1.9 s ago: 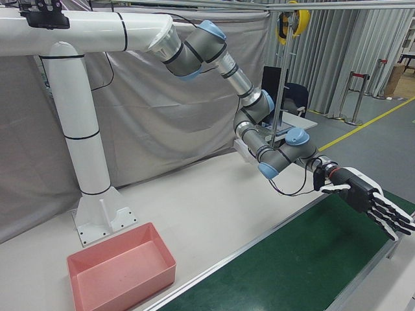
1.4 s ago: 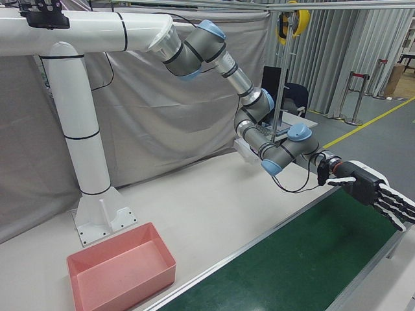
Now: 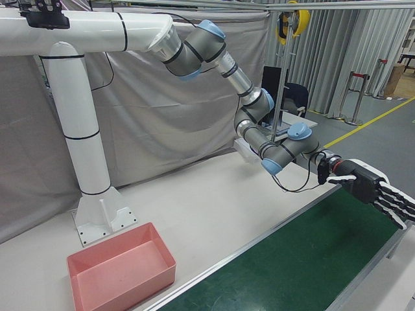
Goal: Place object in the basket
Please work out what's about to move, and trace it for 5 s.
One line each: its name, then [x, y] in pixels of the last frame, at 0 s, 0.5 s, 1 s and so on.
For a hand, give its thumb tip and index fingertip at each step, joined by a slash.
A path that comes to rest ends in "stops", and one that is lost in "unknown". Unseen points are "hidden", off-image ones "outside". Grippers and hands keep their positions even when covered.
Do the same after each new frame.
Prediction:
five-fingered robot hand: [327, 179]/[414, 218] [327, 179]/[414, 218] [327, 179]/[414, 219] [327, 180]/[414, 219] [327, 180]/[414, 220] [327, 180]/[414, 221] [327, 181]/[414, 221] [326, 182]/[414, 222] [326, 184]/[414, 224] stops

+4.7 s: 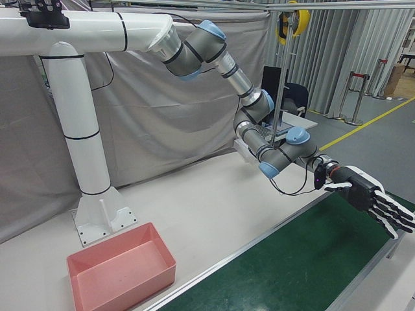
plastic drink bottle with yellow cap: hidden hidden hidden hidden [182, 310] [192, 310] [201, 310] [211, 310] [220, 306] [228, 300] [235, 295]
five-fingered robot hand: [325, 187]/[414, 227] [325, 187]/[414, 227] [317, 193]/[409, 238] [308, 200]/[405, 248] [301, 206]/[399, 258] [293, 211]/[390, 263] [286, 216]/[381, 268] [280, 222]/[373, 274] [277, 223]/[372, 276] [271, 227]/[365, 282] [255, 237]/[345, 295]

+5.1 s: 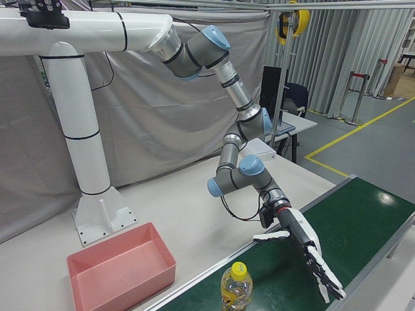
plastic drink bottle with yellow cap: [236, 294] [243, 290] [250, 286] [256, 283] [260, 279] [264, 276] [258, 270] [232, 259] [205, 249] [169, 244] [132, 238]
five-fingered robot hand: [254, 238]/[342, 296] [250, 240]/[348, 301] [245, 242]/[344, 306] [239, 247]/[331, 310] [240, 254]/[318, 310] [242, 262]/[304, 310] [235, 265]/[281, 305] [212, 256]/[240, 287] [188, 248]/[198, 270] [153, 241]/[161, 264] [118, 234]/[123, 258]

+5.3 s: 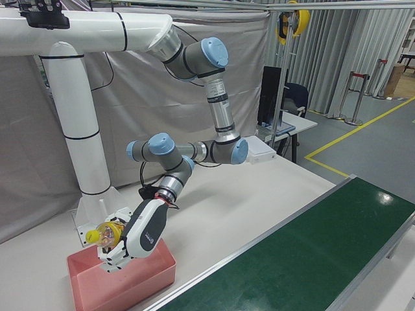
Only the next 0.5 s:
plastic drink bottle with yellow cap: [110, 235] [115, 252]
five-fingered robot hand: [97, 229]/[101, 255] [98, 213]/[100, 273]

